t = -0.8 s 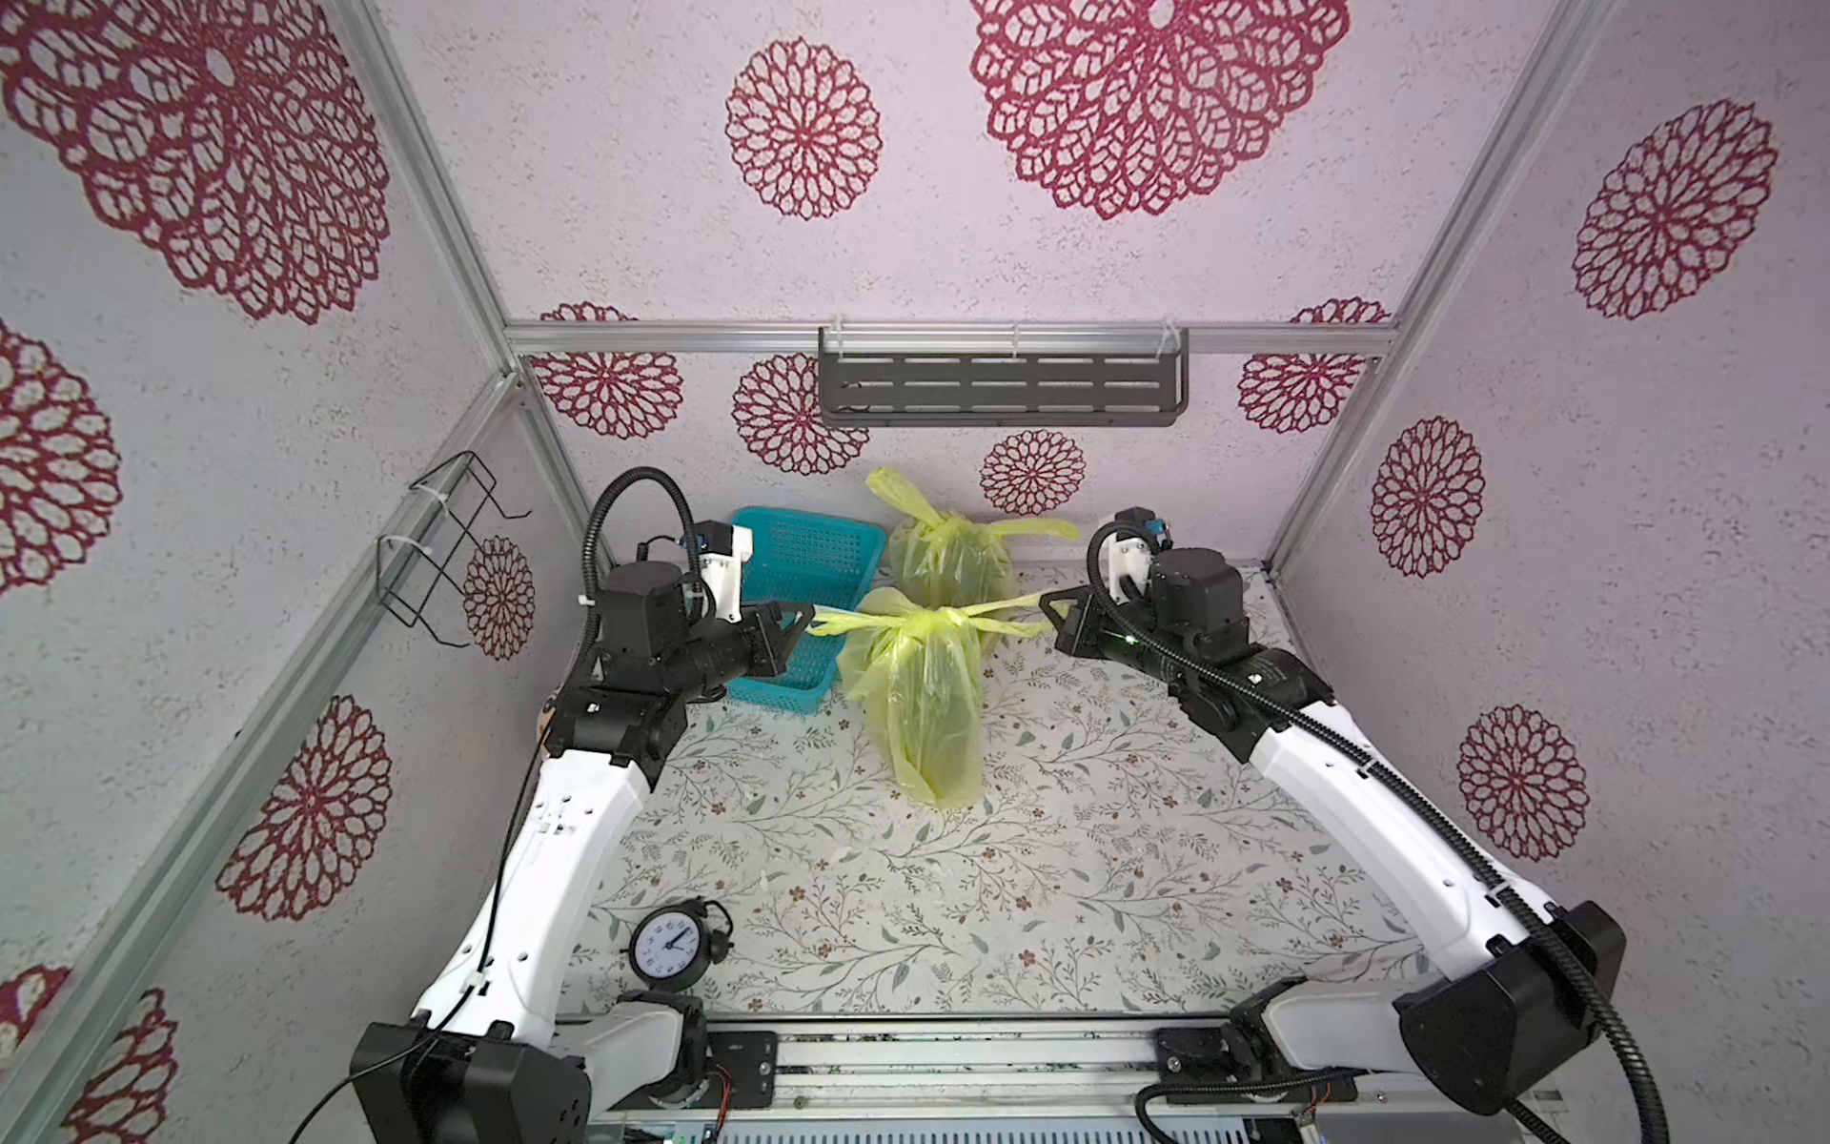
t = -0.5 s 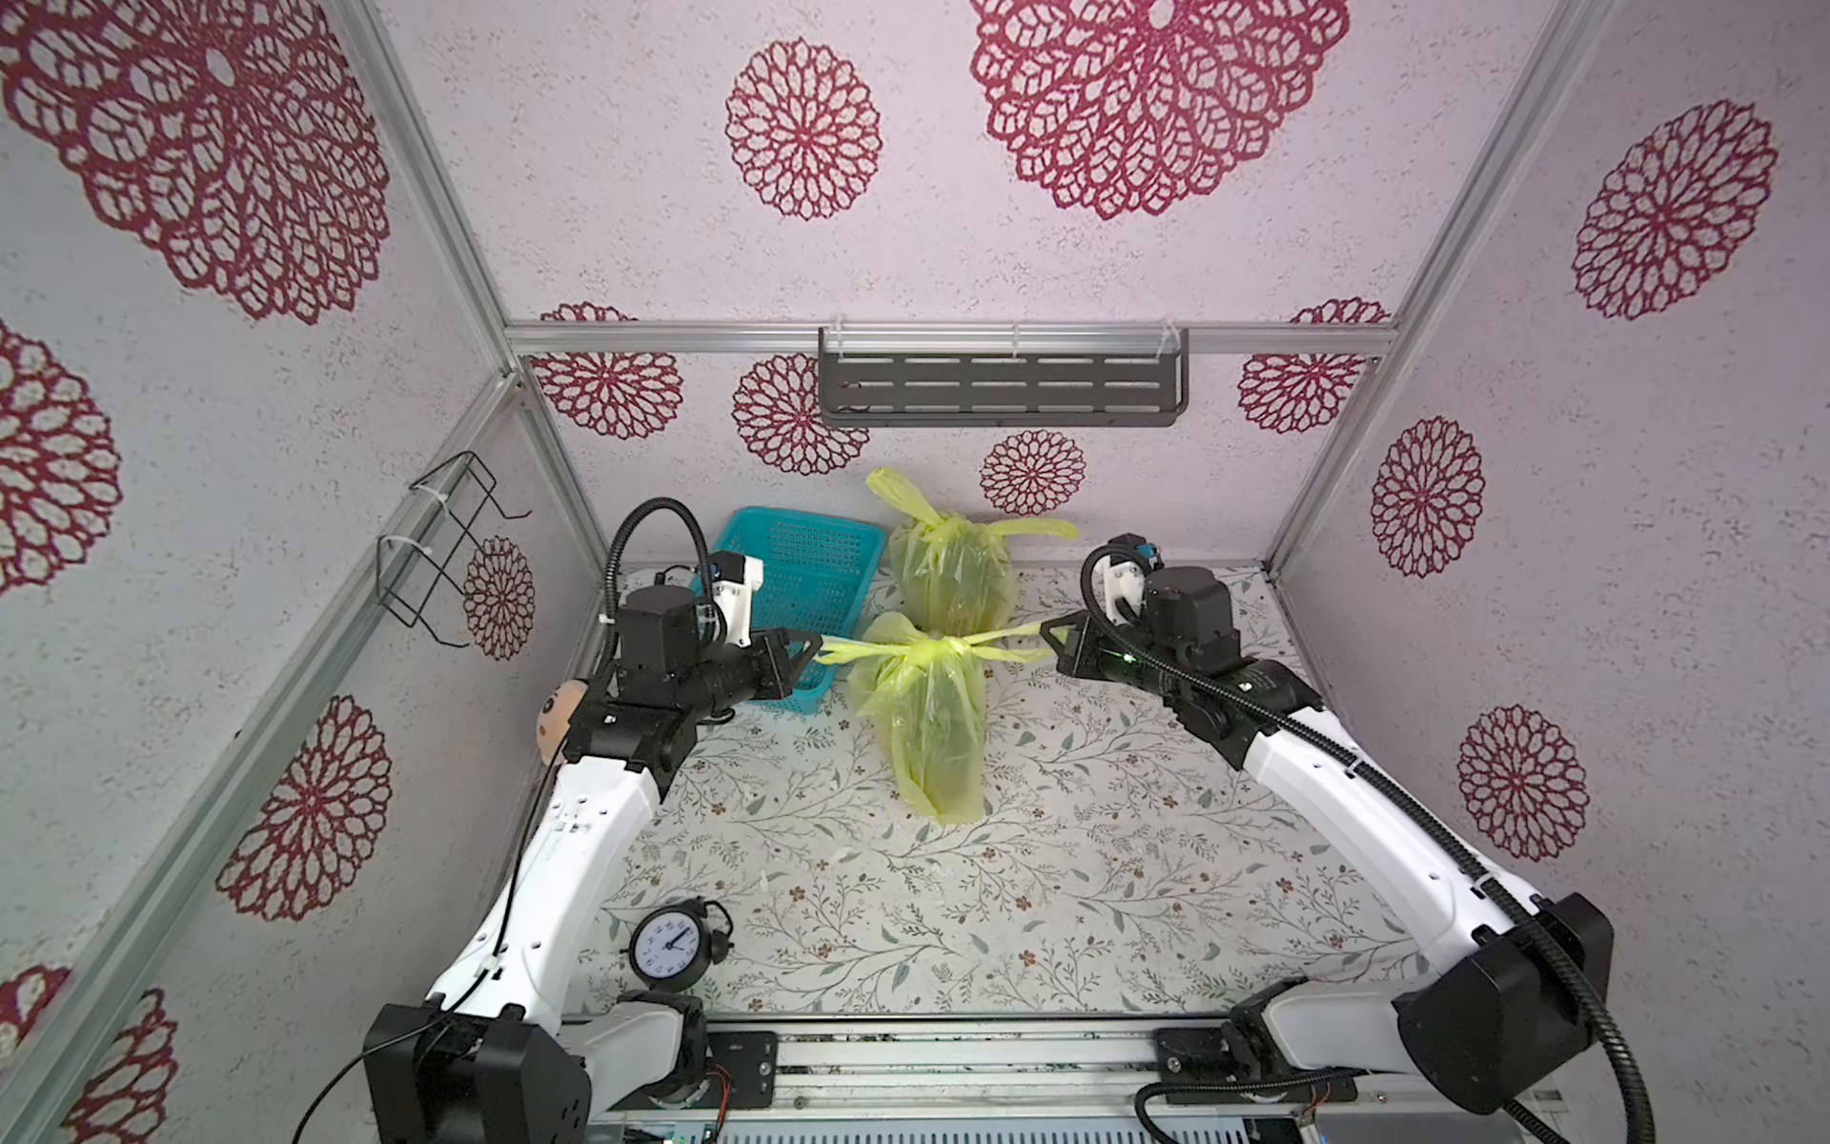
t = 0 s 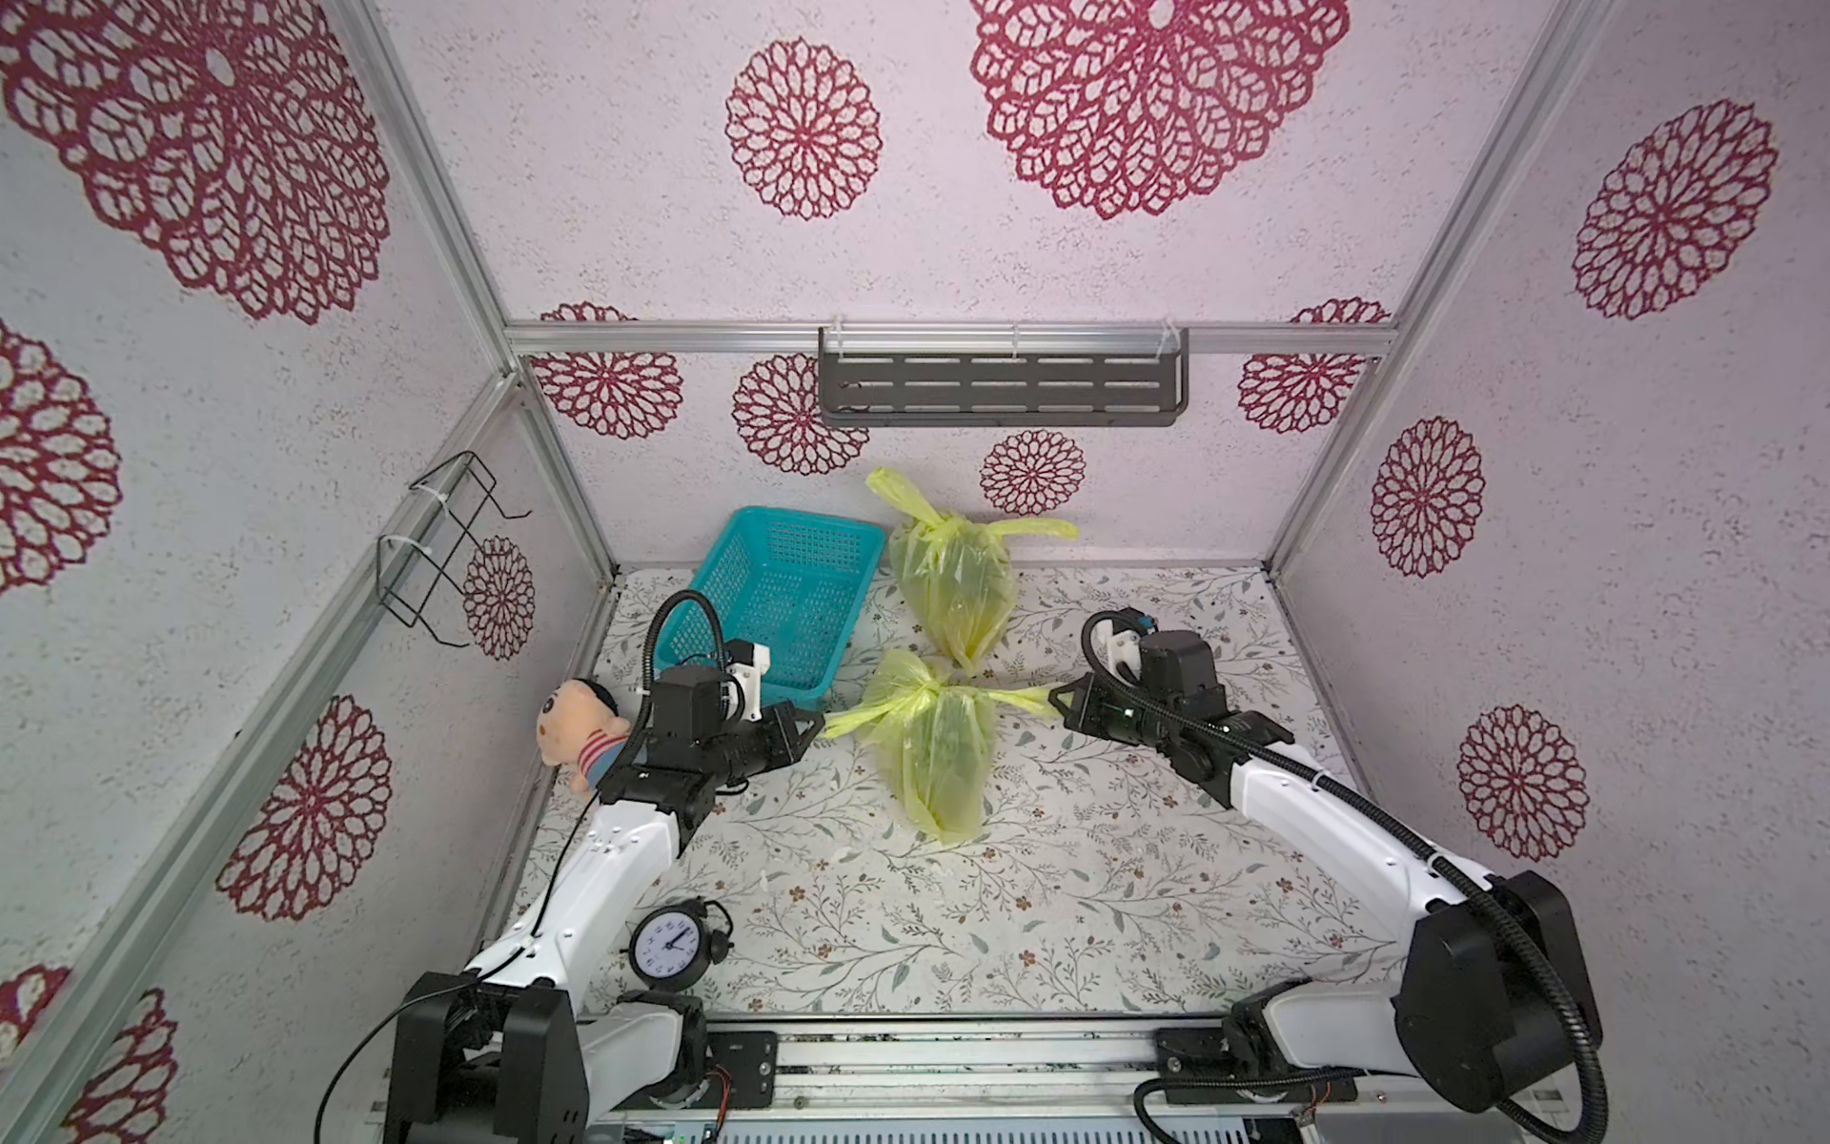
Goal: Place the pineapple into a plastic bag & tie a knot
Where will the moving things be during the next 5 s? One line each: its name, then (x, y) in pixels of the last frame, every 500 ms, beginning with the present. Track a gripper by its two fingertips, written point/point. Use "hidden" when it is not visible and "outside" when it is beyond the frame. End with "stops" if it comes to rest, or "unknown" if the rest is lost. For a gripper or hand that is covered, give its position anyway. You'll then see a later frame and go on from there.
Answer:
yellow plastic bag with pineapple: (935, 741) (938, 732) (917, 742) (911, 746) (909, 750) (919, 752) (940, 752) (1059, 730) (1104, 630) (1091, 599) (1084, 598)
robot's left gripper: (813, 721)/(815, 720) (811, 667)/(812, 666) (821, 648)/(822, 648) (832, 625)/(833, 625) (834, 626)/(836, 626) (833, 626)/(835, 626) (813, 626)/(838, 621) (728, 622)/(794, 606) (716, 643)/(784, 624) (707, 660)/(776, 639) (666, 677)/(740, 648)
robot's right gripper: (1057, 696)/(1059, 697) (1073, 658)/(1075, 659) (1070, 645)/(1102, 647) (959, 634)/(1006, 606) (890, 695)/(924, 664) (884, 711)/(913, 684) (915, 693)/(917, 691) (1071, 685)/(1074, 684) (1126, 568)/(1129, 568) (1093, 542)/(1105, 542) (1104, 514)/(1161, 516)

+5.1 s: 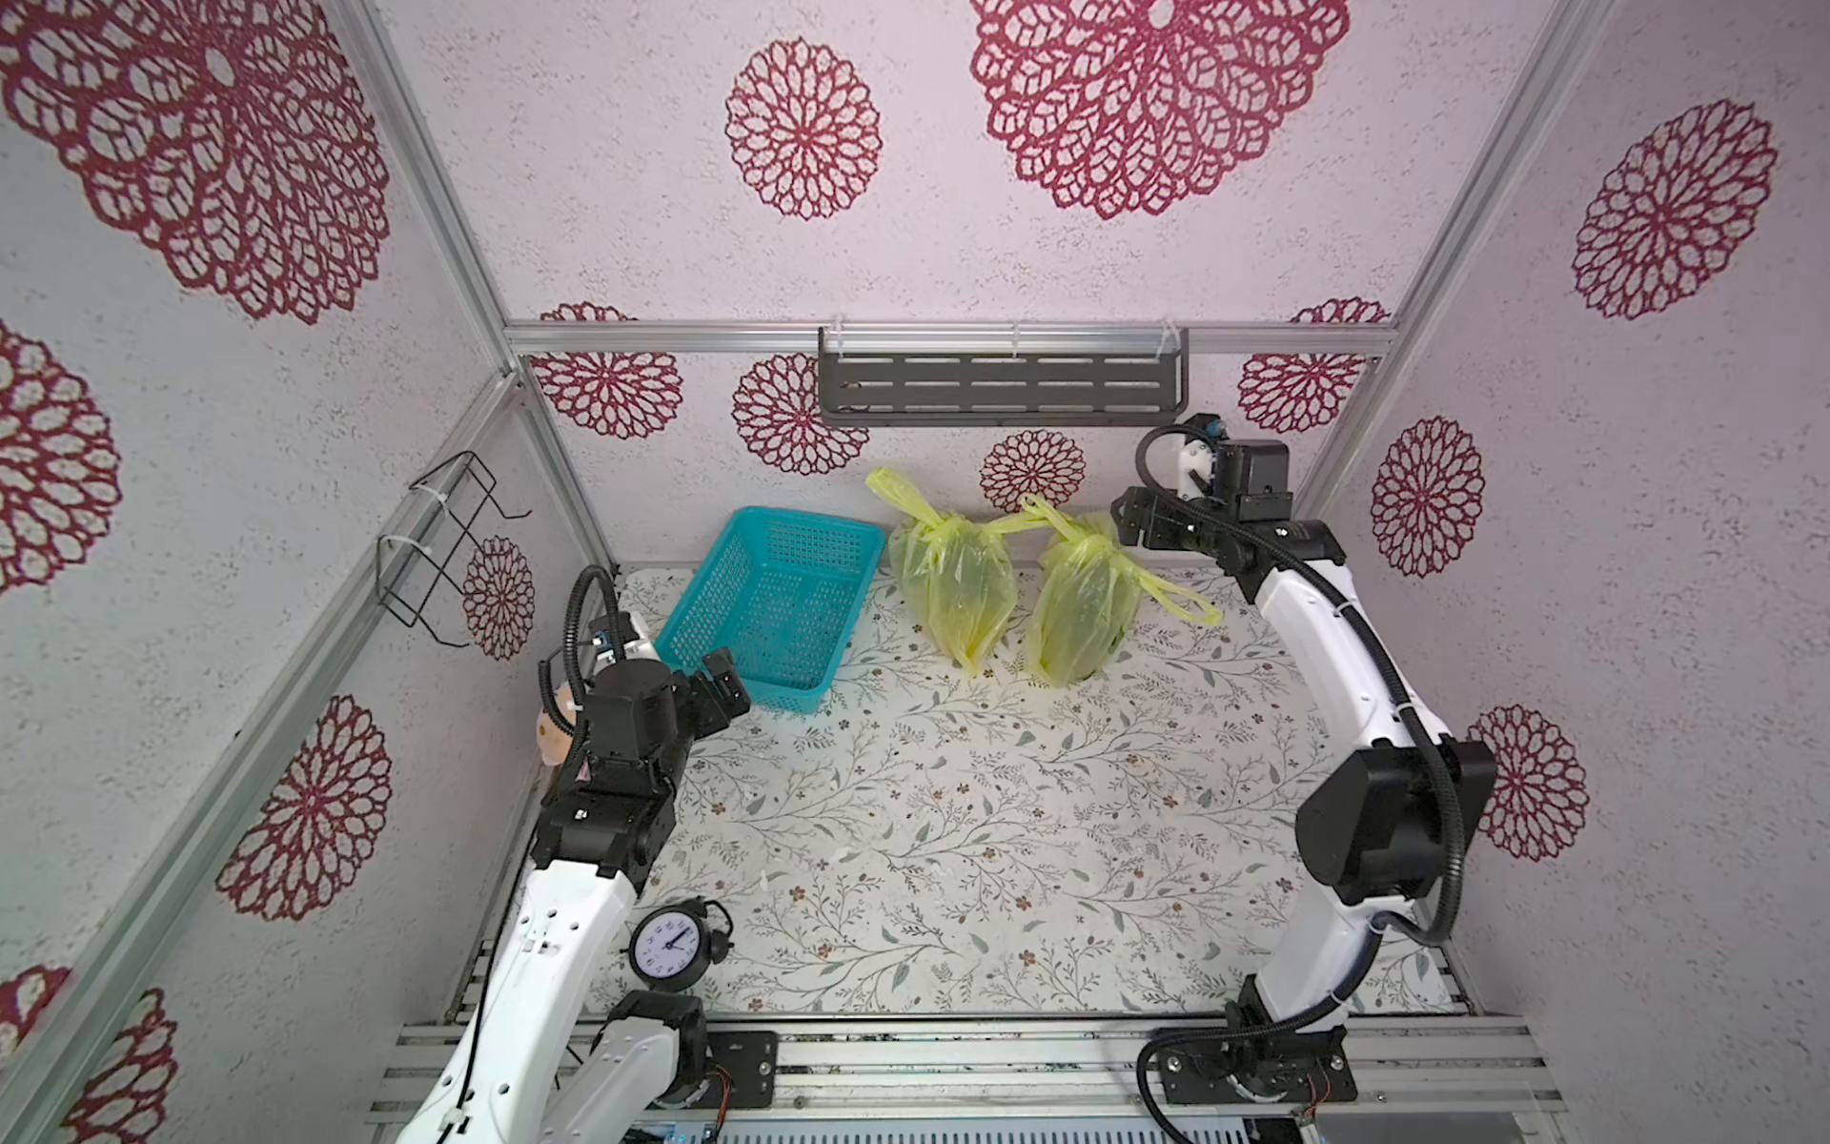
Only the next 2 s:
robot's left gripper: (649, 686)/(725, 654) (580, 780)/(657, 734) (625, 753)/(701, 732) (629, 716)/(702, 701) (633, 713)/(704, 697)
robot's right gripper: (1116, 507)/(1178, 510) (1233, 654)/(1312, 685) (1207, 743)/(1284, 764) (1180, 734)/(1253, 745) (1184, 727)/(1257, 739)

